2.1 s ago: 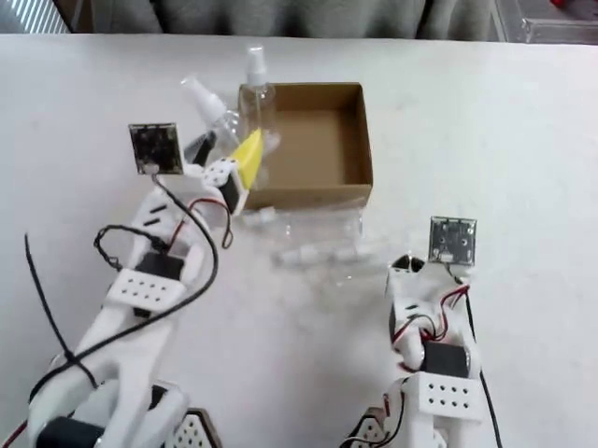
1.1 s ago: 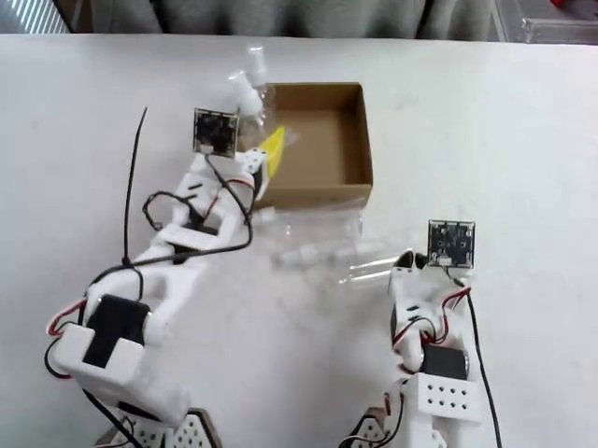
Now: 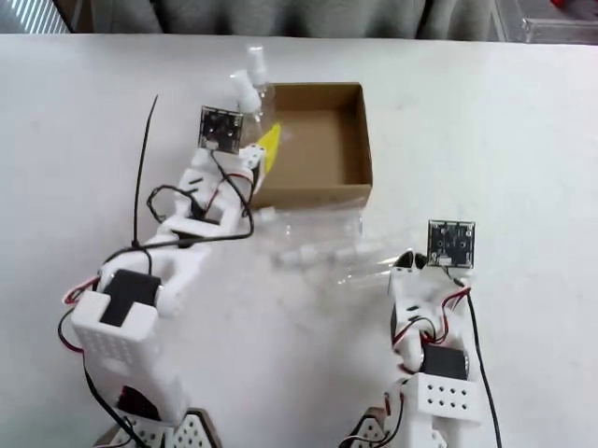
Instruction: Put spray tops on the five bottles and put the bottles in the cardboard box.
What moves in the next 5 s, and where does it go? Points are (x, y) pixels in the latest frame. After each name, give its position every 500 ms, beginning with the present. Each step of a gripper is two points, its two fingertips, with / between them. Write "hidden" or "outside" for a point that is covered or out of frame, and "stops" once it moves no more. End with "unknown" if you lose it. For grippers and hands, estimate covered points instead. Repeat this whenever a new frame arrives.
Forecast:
left gripper: (239, 125)/(279, 123) (235, 127)/(281, 128) (230, 129)/(283, 133) (225, 132)/(281, 138) (221, 147)/(280, 156) (196, 186)/(256, 194) (177, 234)/(235, 235) (174, 249)/(201, 248) (184, 230)/(193, 233) (251, 227)/(259, 232) (325, 239)/(332, 246)
right gripper: (411, 251)/(418, 254) (411, 251)/(418, 254) (411, 251)/(418, 254) (411, 251)/(418, 254) (411, 251)/(418, 254) (411, 251)/(418, 254) (412, 254)/(419, 256) (444, 265)/(451, 268) (508, 302)/(514, 306) (556, 317)/(562, 322) outside

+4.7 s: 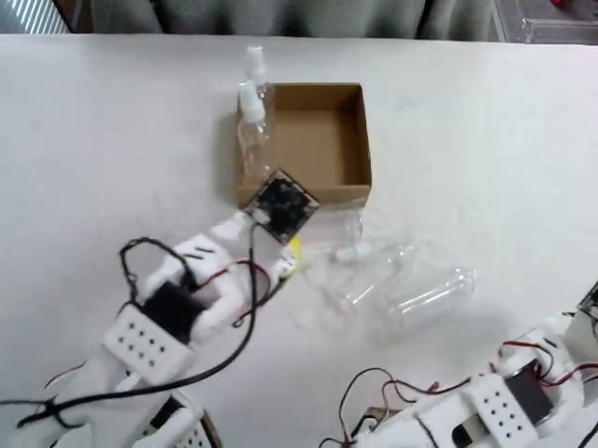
clear plastic bottle: (369, 278) (369, 278) (369, 278) (369, 278) (378, 280) (385, 271) (343, 261) (270, 251) (191, 254) (178, 271) (183, 269)
clear plastic bottle: (430, 298) (430, 298) (430, 298) (430, 298) (435, 309) (432, 304) stops
left gripper: (291, 231)/(297, 238) (349, 245)/(355, 251) (393, 252)/(401, 259) (385, 259)/(410, 285) (381, 264)/(409, 295) (385, 260)/(410, 291) (343, 248)/(371, 277) (269, 230)/(305, 255) (190, 214)/(235, 230) (168, 233)/(212, 239) (172, 254)/(217, 260)
right gripper: (569, 314)/(576, 319) outside outside outside outside outside outside outside (528, 273)/(567, 285) (443, 291)/(486, 295) (427, 309)/(467, 303)

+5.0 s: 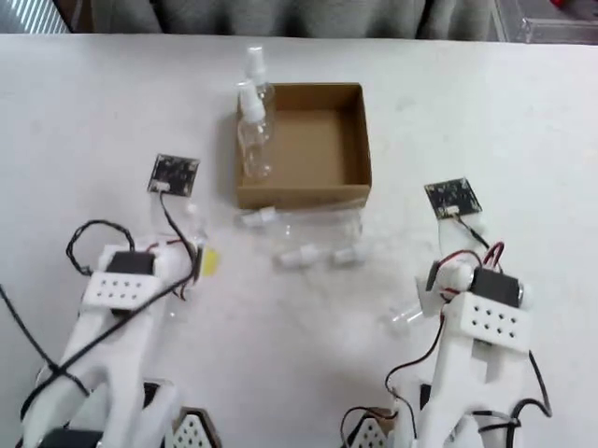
clear plastic bottle: (183, 269) (191, 273) (192, 276) (191, 278) (198, 280) (202, 279) (195, 276) (168, 251) (151, 243) (134, 236) (127, 232)
left gripper: (172, 254)/(217, 260) (178, 257)/(221, 268) (180, 254)/(222, 268) (182, 250)/(222, 264) (192, 256)/(231, 275) (196, 258)/(236, 278) (190, 257)/(232, 272) (150, 232)/(192, 232) (131, 224)/(173, 221) (111, 216)/(154, 210) (104, 213)/(146, 205)
right gripper: (427, 309)/(467, 303) (426, 310)/(465, 307) (423, 312)/(462, 308) (420, 313)/(458, 309) (420, 313)/(458, 309) (420, 313)/(458, 309) (420, 313)/(458, 309) (392, 304)/(425, 287) (360, 307)/(380, 283) (329, 310)/(336, 279) (310, 303)/(310, 268)

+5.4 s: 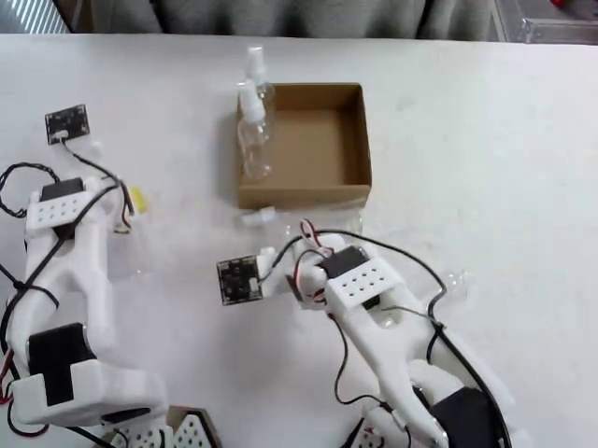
clear plastic bottle: (127, 232) (127, 232) (128, 234) (128, 235) (133, 238) (154, 242) (195, 244) (235, 246) (259, 248) stops
white spray top with tube: hidden hidden hidden hidden hidden hidden hidden hidden (339, 88) (298, 108) (289, 119)
left gripper: (104, 213)/(146, 205) (104, 213)/(146, 205) (104, 214)/(146, 207) (105, 215)/(147, 209) (109, 216)/(151, 211) (133, 219)/(176, 218) (177, 220)/(222, 229) (222, 221)/(267, 239) (249, 221)/(294, 246) stops
right gripper: (304, 290)/(304, 255) (303, 280)/(303, 246) (304, 269)/(304, 248) (311, 251)/(314, 238) (345, 222)/(354, 213) (377, 187)/(393, 182) (363, 143)/(386, 141) (349, 98)/(380, 100) (324, 81)/(359, 83) (283, 105)/(316, 103) (276, 112)/(305, 110)

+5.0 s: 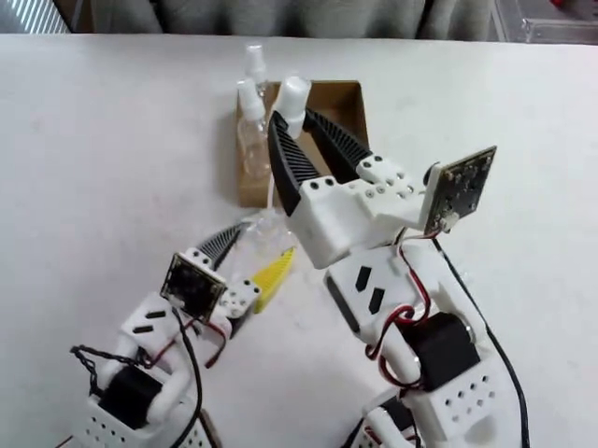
clear plastic bottle: (261, 248) (260, 249) (262, 250) (263, 250) (264, 250) (265, 249) (256, 245) (235, 227) (241, 162) (274, 179) (285, 180)
white spray top with tube: (289, 119) (287, 161) (278, 186) (269, 212) (272, 215) (274, 217) (263, 212) (226, 189) (221, 129) (261, 143) (274, 142)
left gripper: (249, 222)/(294, 247) (248, 222)/(292, 249) (249, 221)/(295, 246) (251, 219)/(298, 244) (253, 219)/(299, 243) (255, 221)/(299, 244) (245, 217)/(289, 240) (214, 204)/(267, 212) (208, 147)/(264, 154) (247, 158)/(302, 170) (260, 156)/(314, 169)
right gripper: (276, 112)/(305, 110) (277, 157)/(304, 156) (266, 187)/(293, 182) (255, 217)/(282, 208) (257, 219)/(288, 203) (295, 211)/(329, 197) (358, 217)/(393, 207) (331, 230)/(338, 228) (302, 229)/(309, 228) (285, 239)/(293, 236) (276, 245)/(283, 243)

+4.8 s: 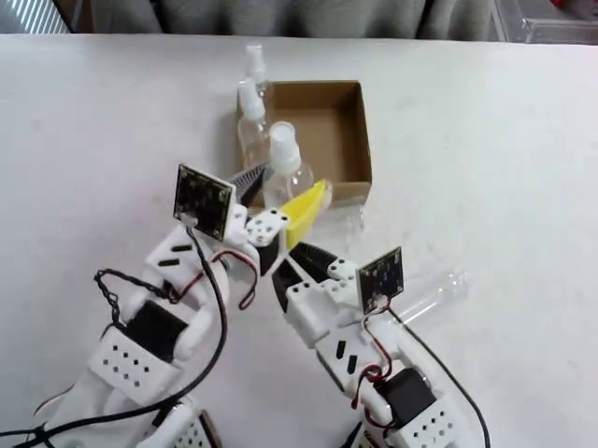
clear plastic bottle: (294, 189) (271, 165) (254, 145) (258, 142) (253, 139) (255, 144) (255, 145) (255, 153) (255, 158) (255, 160) (255, 164)
white spray top with tube: (285, 151) (257, 129) (238, 111) (246, 107) (239, 104) (243, 108) (243, 110) (245, 118) (247, 123) (247, 126) (247, 130)
left gripper: (270, 164)/(325, 180) (245, 143)/(298, 151) (227, 126)/(278, 128) (235, 125)/(281, 127) (229, 119)/(275, 121) (232, 126)/(277, 127) (232, 128)/(277, 129) (233, 135)/(277, 137) (234, 140)/(277, 143) (233, 142)/(277, 145) (233, 146)/(278, 149)

